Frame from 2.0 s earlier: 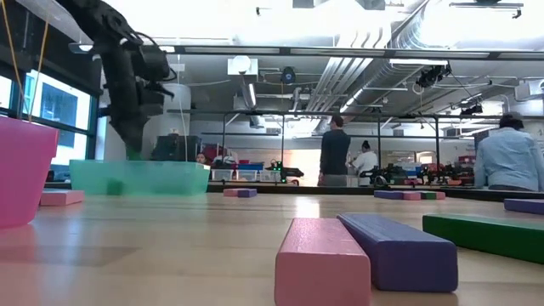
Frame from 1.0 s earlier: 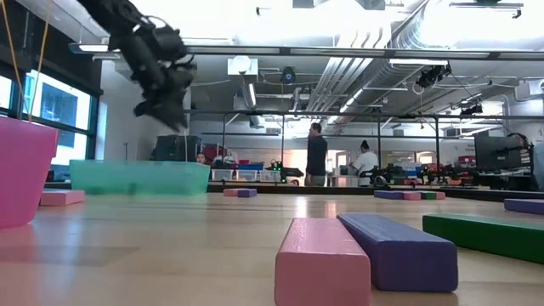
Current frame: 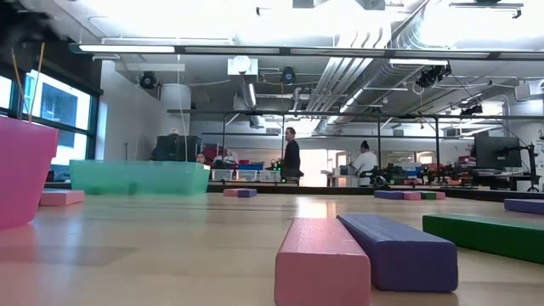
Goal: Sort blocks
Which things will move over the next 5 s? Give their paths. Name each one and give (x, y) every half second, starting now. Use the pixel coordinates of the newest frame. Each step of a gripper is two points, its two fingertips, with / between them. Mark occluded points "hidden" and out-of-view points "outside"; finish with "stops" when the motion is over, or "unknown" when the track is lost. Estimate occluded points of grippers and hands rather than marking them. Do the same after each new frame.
pink block: (60, 197) (60, 197) (60, 197) (60, 197) (60, 197) (60, 197) (68, 198) (81, 198) (82, 198) stops
robot's left gripper: outside (30, 154)/outside (62, 161)/(60, 158) (48, 172)/(77, 170) (43, 174)/(79, 172) (30, 186)/(64, 184) (30, 193)/(66, 191) (34, 190)/(67, 190) (37, 186)/(69, 185) (63, 191)/(93, 187) (45, 188)/(75, 188)

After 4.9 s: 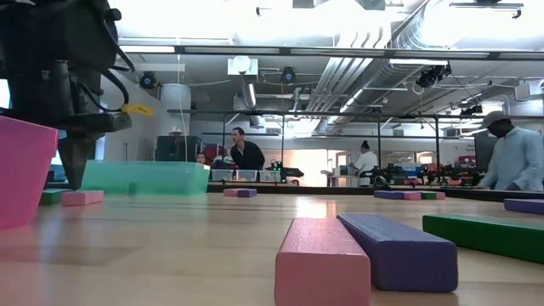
green block: (48, 197) (72, 198) (96, 199) (114, 200) (122, 201) (131, 201) (127, 200) (121, 198) (137, 132) (151, 114) (156, 159)
pink block: (82, 198) (101, 198) (120, 198) (135, 198) (144, 198) (154, 198) stops
robot's left gripper: (43, 189)/(74, 189) (32, 189)/(65, 189) (52, 191)/(84, 188) (148, 195)/(174, 180) (138, 170)/(163, 155) (121, 168)/(146, 163) (117, 197)/(144, 193) (111, 217)/(136, 217) (130, 161)/(132, 160) (152, 113)/(154, 112) (146, 153)/(151, 153)

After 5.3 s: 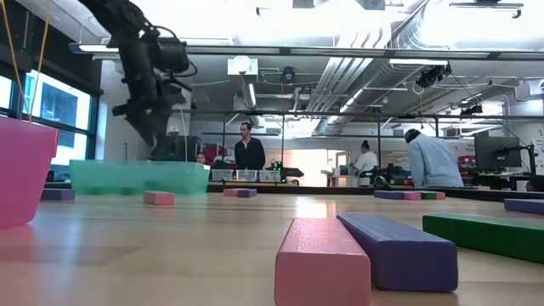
robot's left gripper: (153, 146)/(162, 145) (174, 55)/(173, 37) (168, 18)/outside outside outside outside outside outside outside outside outside
robot's right gripper: outside outside outside outside (458, 72)/(482, 84) (419, 125)/(465, 146) (443, 223)/(487, 225) (459, 251)/(511, 251) (451, 224)/(456, 224) outside outside

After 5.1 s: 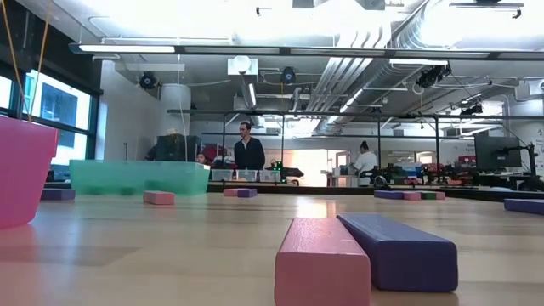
green block: hidden hidden hidden hidden hidden hidden hidden hidden (149, 170) (161, 181) (168, 185)
robot's left gripper: outside outside outside outside outside outside outside (190, 41)/(190, 40) (147, 157)/(149, 157) (156, 137)/(161, 136) (179, 93)/(185, 76)

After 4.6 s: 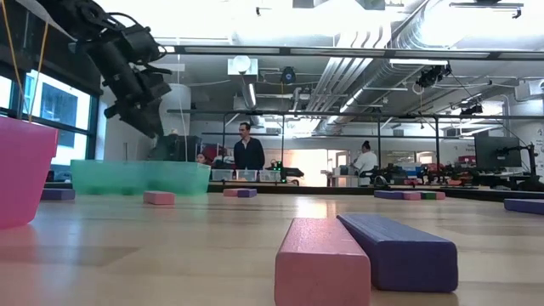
pink block: (158, 198) (158, 198) (158, 198) (157, 198) (151, 198) (145, 197) (141, 197) (137, 195) (134, 119) (137, 8) hidden
robot's left gripper: (155, 137)/(162, 135) (177, 71)/(180, 50) (120, 74)/(114, 52) (167, 157)/(138, 157) (182, 181)/(154, 182) (178, 195)/(151, 197) (166, 189)/(144, 190) (144, 208)/(126, 209) (165, 136)/(161, 134) outside outside

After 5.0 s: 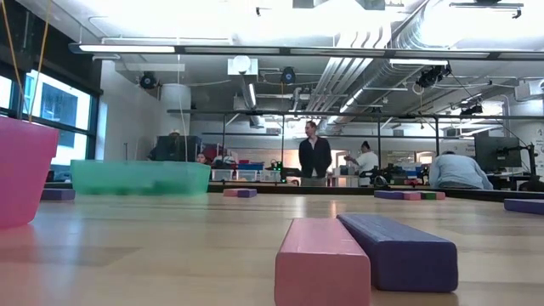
pink block: (321, 262) (321, 262) (321, 262) (318, 262) (309, 261) (272, 247) (266, 242) hidden hidden hidden hidden
robot's left gripper: outside outside outside (378, 14)/(245, 50) (359, 237)/(195, 280) (310, 229)/(216, 229) (268, 238)/(182, 235) (211, 202)/(198, 200) outside outside outside

